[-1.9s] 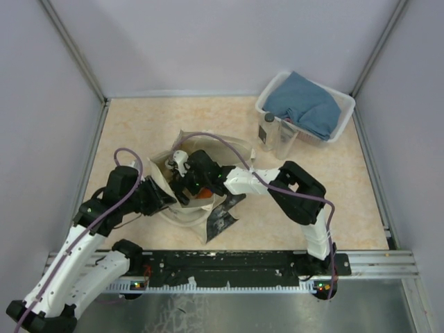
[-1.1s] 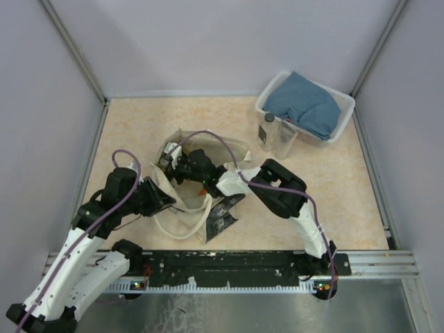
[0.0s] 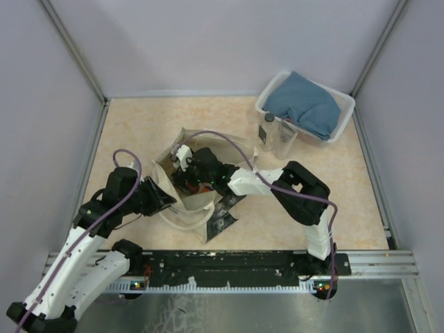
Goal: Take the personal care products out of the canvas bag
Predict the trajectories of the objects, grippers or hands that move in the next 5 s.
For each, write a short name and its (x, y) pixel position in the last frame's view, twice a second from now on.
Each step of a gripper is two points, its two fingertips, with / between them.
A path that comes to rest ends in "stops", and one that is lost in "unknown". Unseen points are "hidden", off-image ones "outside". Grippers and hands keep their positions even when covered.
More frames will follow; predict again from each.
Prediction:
silver bottle with white cap: (178, 168) (189, 149) (215, 132) (246, 113) hidden (302, 161) (306, 159) stops
robot's left gripper: (171, 204)/(175, 200) (170, 204)/(175, 201) (170, 204)/(175, 201) (172, 203)/(176, 200) (160, 189)/(164, 185) (159, 196)/(164, 192) (159, 197)/(163, 193) (156, 200)/(161, 196) (156, 201)/(161, 197) (158, 202)/(162, 198) (162, 202)/(166, 198)
robot's right gripper: (175, 183)/(184, 168) (179, 160)/(191, 143) (207, 135)/(223, 119) (250, 110)/(274, 97) (280, 151)/(300, 146) (290, 158)/(309, 156) (298, 156)/(317, 156) (297, 151)/(315, 152) (297, 144)/(319, 145) (307, 112)/(335, 113) (266, 106)/(275, 102)

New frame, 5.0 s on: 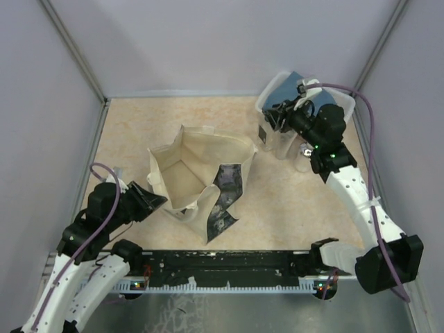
beige canvas bag: (201, 178) (201, 178) (201, 178) (206, 184) (213, 188) (214, 188) (209, 180) (204, 157) (198, 152) (196, 157) (195, 156)
orange bottle with blue cap: hidden hidden hidden (214, 198) (209, 201) (208, 201) (212, 195) (216, 167) (211, 161) (209, 164) (208, 165)
robot's left gripper: (162, 202)/(166, 198) (162, 204)/(166, 200) (164, 202)/(168, 198) (162, 198)/(167, 193) (177, 196)/(182, 191) (182, 206)/(186, 202) (168, 195)/(168, 195) (164, 203)/(164, 203) (160, 192)/(163, 190) (144, 144)/(155, 137) (143, 133)/(161, 126)
robot's right gripper: (264, 109)/(272, 105) (226, 117)/(236, 108) (184, 144)/(193, 132) (201, 205)/(211, 195) (193, 212)/(206, 200) (200, 204)/(217, 188) (226, 175)/(247, 165) (188, 126)/(207, 119) (156, 165)/(172, 145) (190, 143)/(214, 121) (199, 145)/(223, 126)

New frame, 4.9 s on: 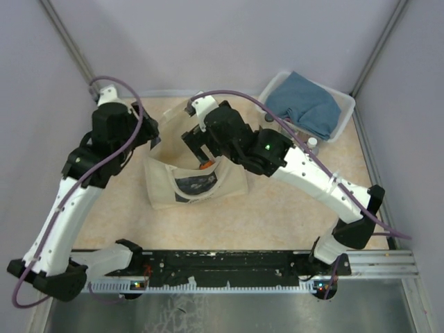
beige canvas bag: (195, 156) (196, 155) (194, 156) (180, 152) (182, 151) (182, 153) (182, 153) (182, 153) (191, 156) (200, 165) (206, 170)
white bottle with dark cap: hidden (219, 154) (213, 152) (192, 144) (186, 143) (187, 146) (187, 146) hidden hidden (192, 162) (193, 164)
orange bottle with blue cap: (208, 165) (207, 165) hidden hidden (191, 155) (196, 155) (196, 155) hidden hidden (207, 163) (207, 169)
robot's left gripper: (137, 130)/(155, 122) (162, 135)/(162, 135) (156, 138)/(156, 138) (146, 160)/(146, 160) (181, 168)/(182, 168) (188, 161)/(191, 160) (143, 142)/(152, 137) (134, 148)/(149, 140) (137, 149)/(156, 139) (134, 153)/(154, 144) (149, 159)/(154, 157)
robot's right gripper: (198, 146)/(222, 126) (220, 144)/(246, 132) (225, 138)/(226, 138) (209, 108)/(209, 108) (184, 100)/(201, 91) (185, 106)/(207, 90) (173, 142)/(191, 119) (164, 184)/(170, 161) (180, 185)/(181, 183) (206, 191)/(206, 189) (214, 200)/(220, 180)

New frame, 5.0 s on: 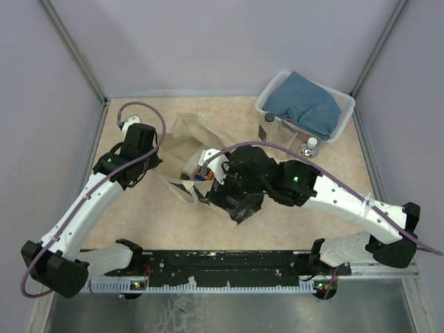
beige canvas bag: (207, 170) (210, 173) (212, 171) (215, 176) (219, 181) (222, 183) (221, 180) (221, 177) stops
white bottle with dark cap: (194, 164) (195, 165) (196, 167) (200, 170) (202, 172) (204, 173) (202, 172) (201, 171) (199, 170) (196, 168) (195, 166)
orange bottle with blue cap: (207, 169) (208, 167) (209, 173) (212, 173) (216, 176) (218, 178) stops
robot's left gripper: (153, 158)/(154, 158) (166, 159)/(167, 159) (164, 163)/(165, 163) (172, 170)/(173, 170) (179, 174)/(179, 174) (185, 177)/(186, 177) (186, 179)/(186, 179) (180, 171)/(180, 171) (174, 167)/(175, 167) (174, 166)/(175, 166) (170, 164)/(170, 164)
robot's right gripper: (214, 202)/(223, 176) (178, 172)/(192, 142) (186, 176)/(200, 157) (219, 195)/(238, 180) (216, 182)/(236, 166) (205, 164)/(226, 149) (211, 190)/(227, 173) (213, 191)/(225, 171) (212, 192)/(223, 170) (204, 184)/(208, 160) (204, 183)/(204, 159)

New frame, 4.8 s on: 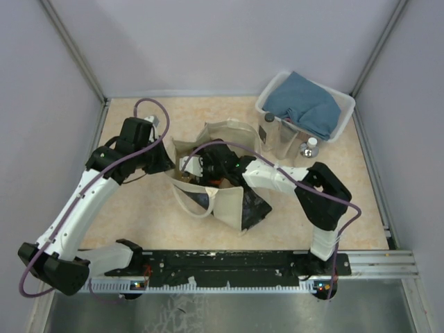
beige canvas bag: (221, 174) (221, 174) (220, 171) (215, 169) (215, 167) (214, 166) (212, 174) (215, 178) (217, 177) (215, 170) (208, 165)
white bottle with dark cap: (194, 166) (197, 165) (197, 165) (194, 162) (195, 160) (197, 159) (197, 163) (197, 166) (197, 167) (192, 164) (187, 158)
orange bottle with blue cap: (217, 180) (220, 180) hidden hidden (220, 170) (220, 169) (221, 168) (222, 168) (226, 172) (224, 176) (217, 171)
robot's left gripper: (171, 166)/(172, 165) (169, 164)/(169, 164) (169, 162)/(169, 162) (166, 162)/(167, 162) (166, 160)/(166, 160) (164, 158)/(164, 158) (165, 163)/(166, 163) (172, 178)/(173, 178) (175, 171)/(176, 171) (169, 163)/(169, 163) (154, 155)/(155, 154)
robot's right gripper: (203, 183)/(204, 159) (216, 191)/(214, 167) (213, 189)/(211, 166) (207, 180)/(207, 177) (209, 162)/(209, 162) (207, 120)/(207, 119) (212, 117)/(212, 116) (190, 148)/(196, 133) (194, 179)/(198, 158) (204, 188)/(206, 163) (191, 165)/(189, 141)

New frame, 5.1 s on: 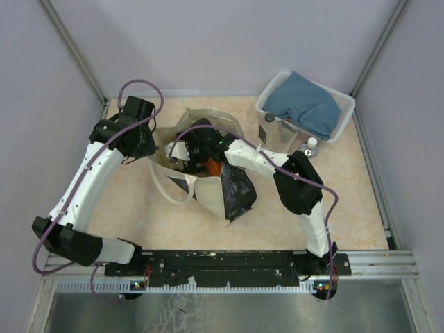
beige canvas bag: (205, 164) (201, 164) (201, 164) (201, 163) (198, 165) (197, 165) (198, 171) (199, 176) (198, 174) stops
white bottle with dark cap: (185, 156) (183, 159) (183, 159) (183, 160) (186, 160) (190, 164) (193, 170) (190, 152) (196, 128) (197, 83) (214, 86)
orange bottle with blue cap: (214, 169) (212, 169) (212, 169) (211, 170) (213, 173) (213, 177) (214, 188) (217, 191) stops
robot's left gripper: (148, 153)/(150, 152) (143, 153)/(145, 152) (149, 151)/(151, 150) (148, 151)/(151, 150) (148, 153)/(150, 152) (147, 153)/(150, 152) (145, 153)/(148, 151) (147, 152)/(149, 151) (150, 148)/(153, 147) (151, 149)/(153, 148) (148, 144)/(150, 143)
robot's right gripper: (192, 168)/(188, 144) (196, 173)/(190, 151) (191, 172)/(184, 151) (190, 174)/(184, 153) (190, 171)/(187, 162) (190, 172)/(188, 162) (189, 177)/(191, 167) (181, 154)/(185, 144) (188, 133)/(193, 125) (185, 83)/(190, 71) (207, 88)/(214, 76)

